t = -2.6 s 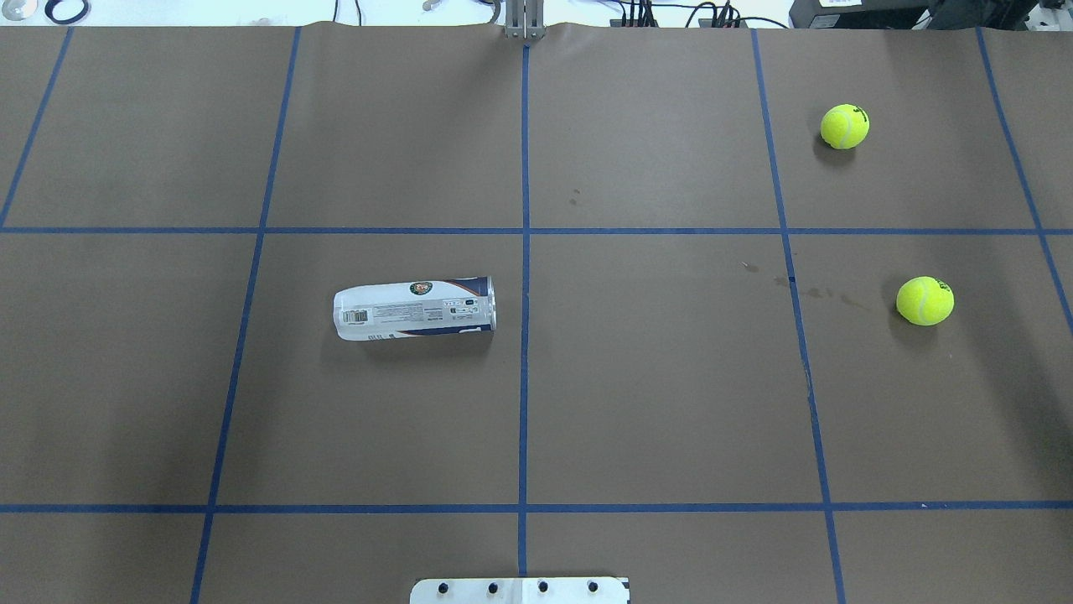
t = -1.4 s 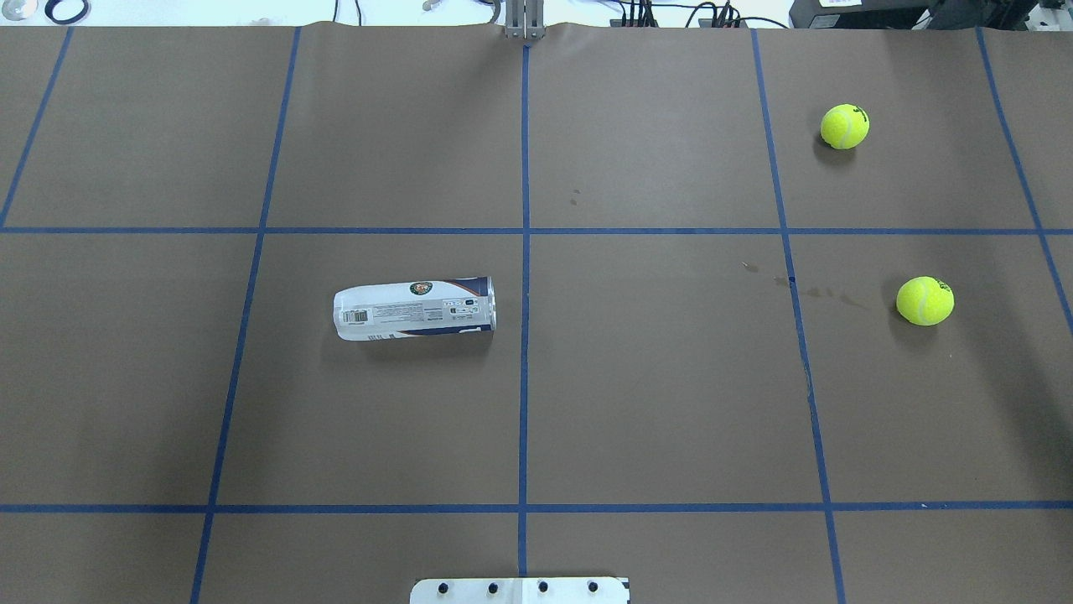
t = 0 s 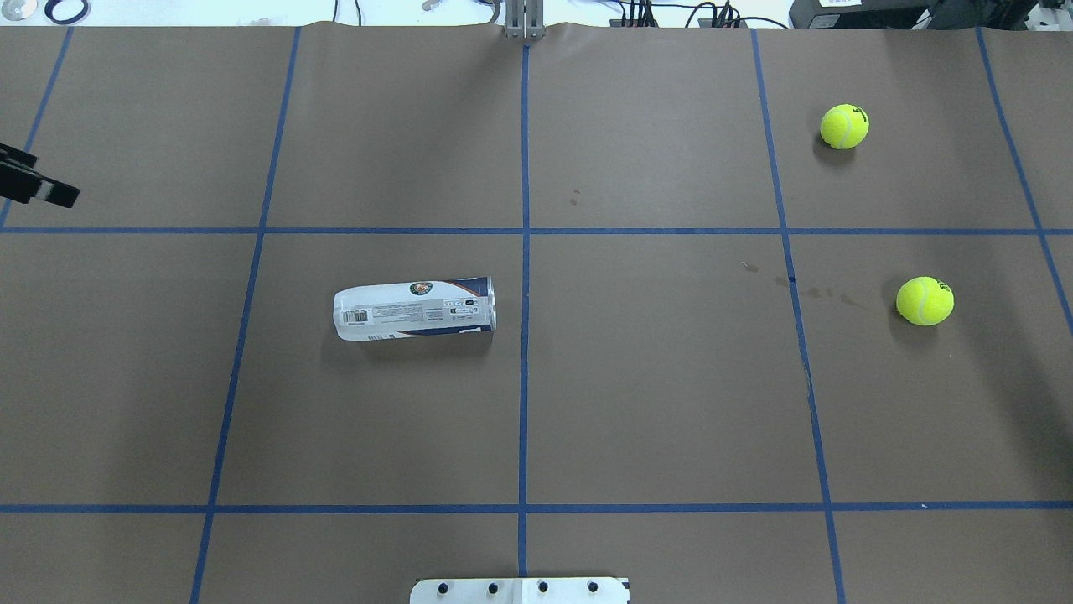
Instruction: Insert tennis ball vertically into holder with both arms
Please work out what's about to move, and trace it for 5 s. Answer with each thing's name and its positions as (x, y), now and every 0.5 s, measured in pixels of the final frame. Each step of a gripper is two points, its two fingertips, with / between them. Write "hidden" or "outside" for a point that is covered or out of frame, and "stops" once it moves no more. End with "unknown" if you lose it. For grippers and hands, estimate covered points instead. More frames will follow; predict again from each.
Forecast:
robot's left gripper: (40, 167)/(78, 199) (239, 184)/(270, 229) (355, 199)/(387, 251) (429, 204)/(452, 261) (441, 221)/(459, 280) (444, 233)/(465, 291) (439, 233)/(466, 289) (466, 255)/(487, 314) (477, 257)/(490, 319) (481, 268)/(490, 329) (483, 272)/(491, 332)

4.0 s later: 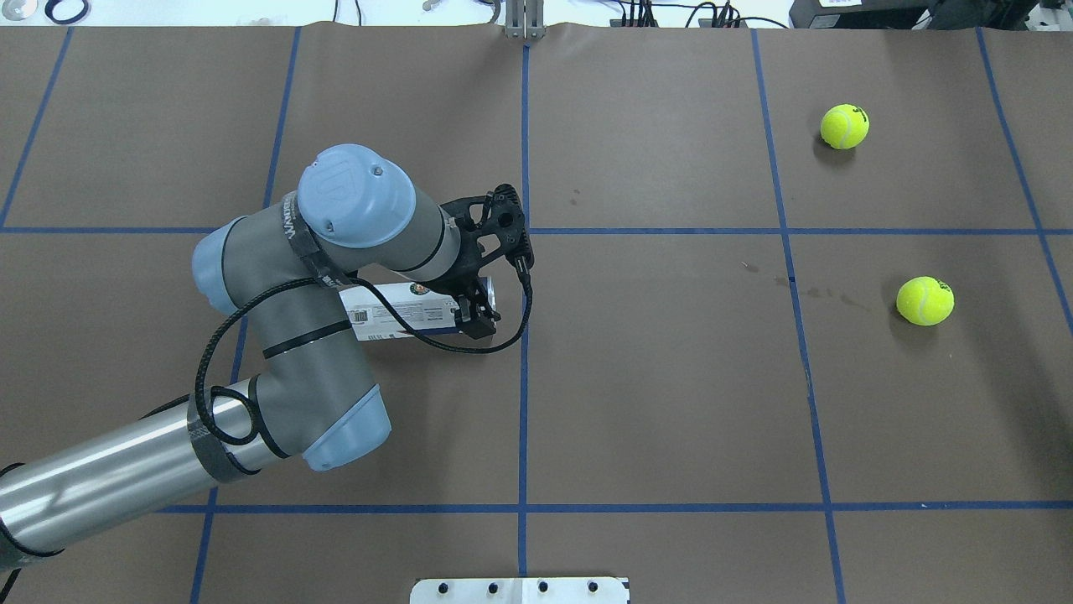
tennis ball can: (416, 309) (416, 309) (416, 309) (416, 309) (416, 309) (416, 309) (416, 309) (417, 307) (456, 288) (505, 272) (546, 264)
robot's left gripper: (477, 257)/(490, 319) (481, 268)/(490, 329) (483, 272)/(491, 332) (481, 275)/(486, 335) (485, 276)/(488, 335) (490, 276)/(494, 336) (488, 276)/(492, 335) (490, 276)/(493, 326) (521, 250)/(526, 304) (563, 210)/(578, 268) (585, 197)/(610, 251)

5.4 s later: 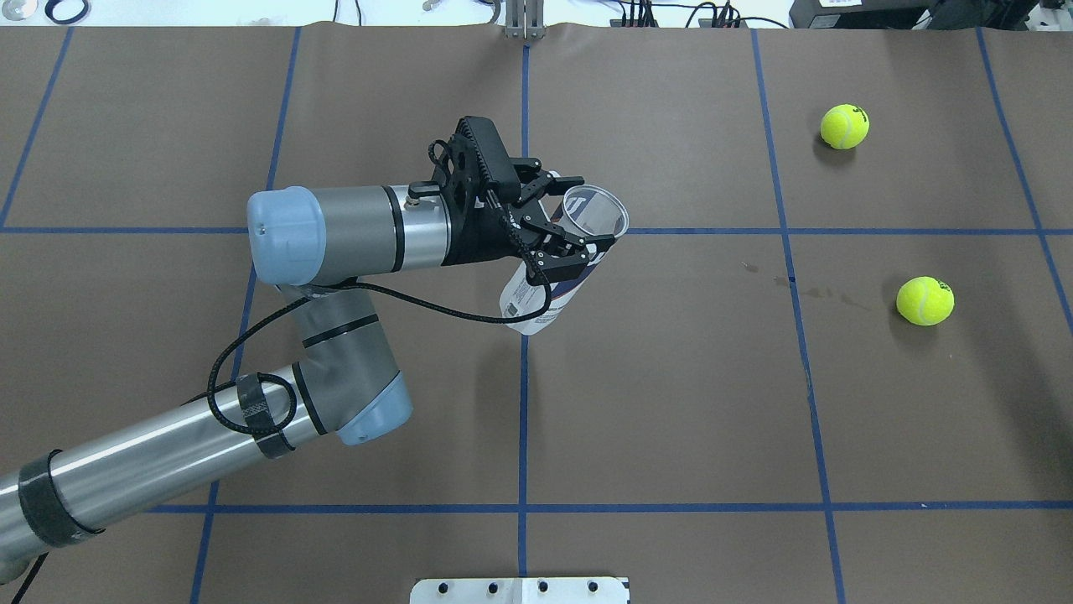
tennis ball can: (563, 258) (563, 258) (551, 267) (546, 295) (544, 309) (542, 315) (538, 319) (531, 323) stops
robot's left gripper: (583, 187)/(609, 239) (567, 191)/(590, 243) (548, 201)/(568, 255) (535, 232)/(554, 288) (539, 254)/(558, 311) (535, 259)/(553, 316) (529, 265)/(547, 322) (524, 264)/(545, 329) stops

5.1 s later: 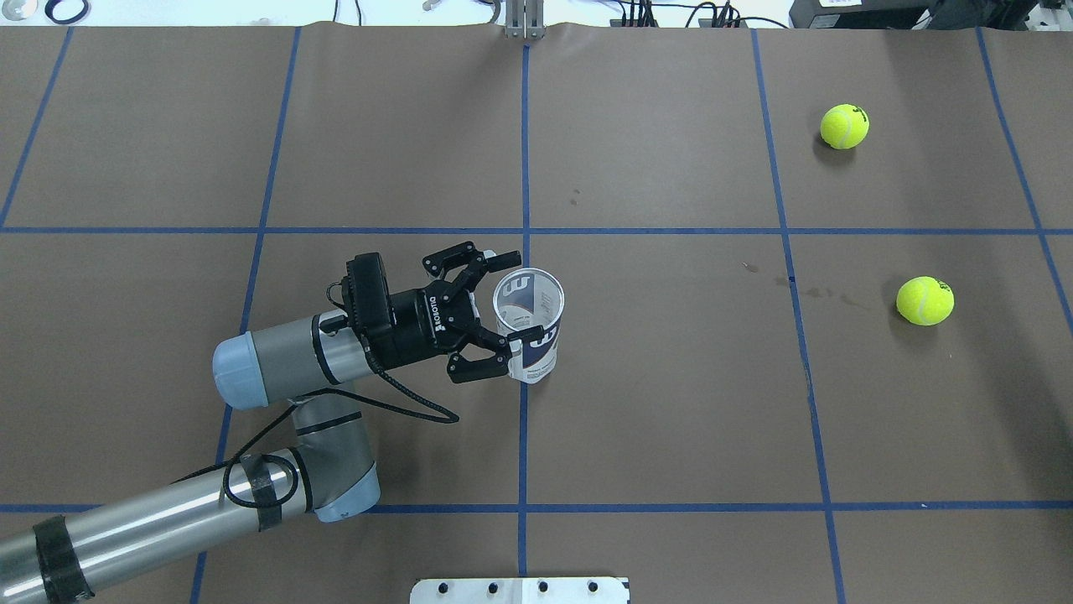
yellow tennis ball: (924, 300) (924, 300) (924, 300) (924, 300) (922, 300) (895, 273) (807, 213) (737, 211) (651, 220) (588, 248) (535, 282)
robot's right gripper: outside (967, 272)/(1016, 261) (914, 293)/(965, 281) (901, 299)/(950, 287) (902, 302)/(937, 293) (870, 268)/(907, 260) (776, 206)/(823, 204) (698, 205)/(749, 208) (620, 212)/(673, 220) (539, 231)/(596, 240) (498, 274)/(556, 281)

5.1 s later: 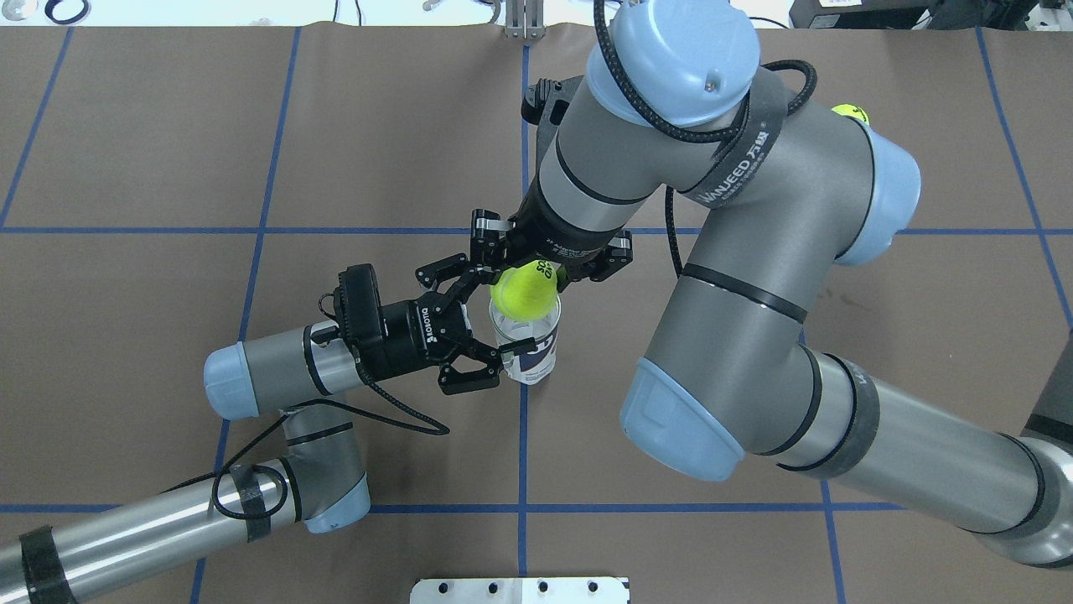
yellow tennis ball: (525, 289) (525, 293) (525, 298) (524, 314) (522, 329) (521, 344) stops
yellow tennis ball: (843, 126) (843, 126) (843, 126) (843, 126) (843, 126) (843, 126) (843, 126) (843, 126) (843, 126) (797, 145) (734, 170)
robot's right gripper: (495, 278)/(553, 285) (493, 284)/(550, 290) (492, 287)/(552, 292) (489, 284)/(563, 291) (615, 222)/(689, 228) (771, 144)/(839, 140) (819, 111)/(877, 110) (819, 122)/(874, 119) (818, 133)/(869, 130) (818, 129)/(857, 127) (752, 131)/(795, 135)

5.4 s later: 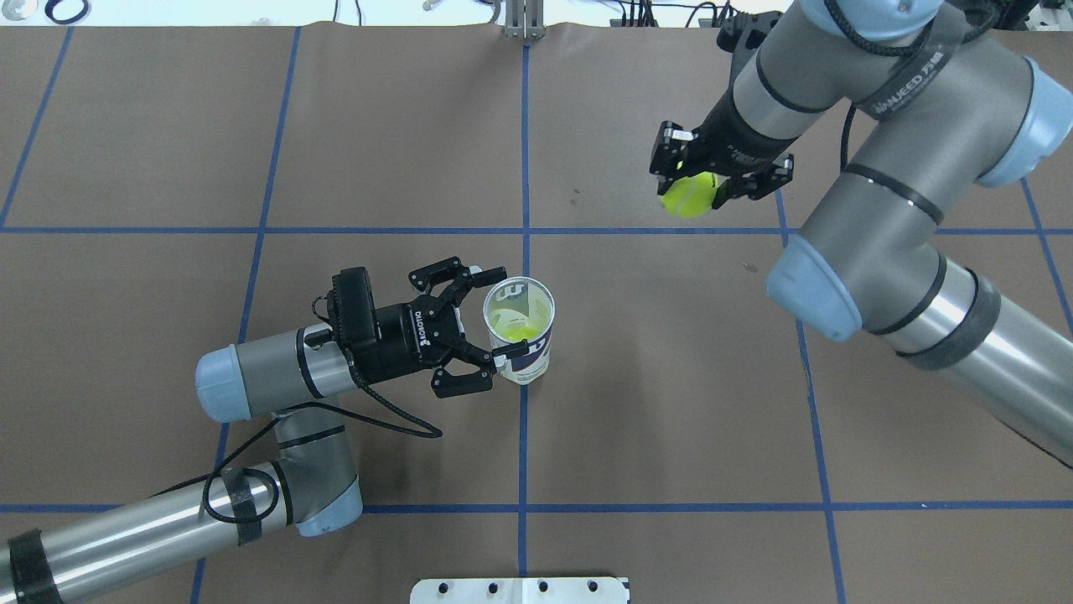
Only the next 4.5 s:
yellow tennis ball: (687, 190) (596, 267) (547, 297) (527, 303) (522, 302) (521, 316) (520, 327) stops
robot's left gripper: (509, 275)/(529, 343) (509, 275)/(530, 343) (508, 275)/(529, 343) (508, 275)/(529, 343) (507, 275)/(528, 343) (505, 277)/(525, 345) (505, 278)/(525, 346) (489, 281)/(509, 350) (446, 267)/(467, 336) (372, 200)/(406, 258)
robot's right gripper: (662, 191)/(710, 202) (547, 276)/(600, 294) (512, 302)/(567, 320) (495, 294)/(550, 312) (493, 295)/(548, 312) (482, 289)/(561, 314) (487, 286)/(568, 311) (545, 243)/(623, 271) (625, 205)/(699, 227) (715, 174)/(787, 183)

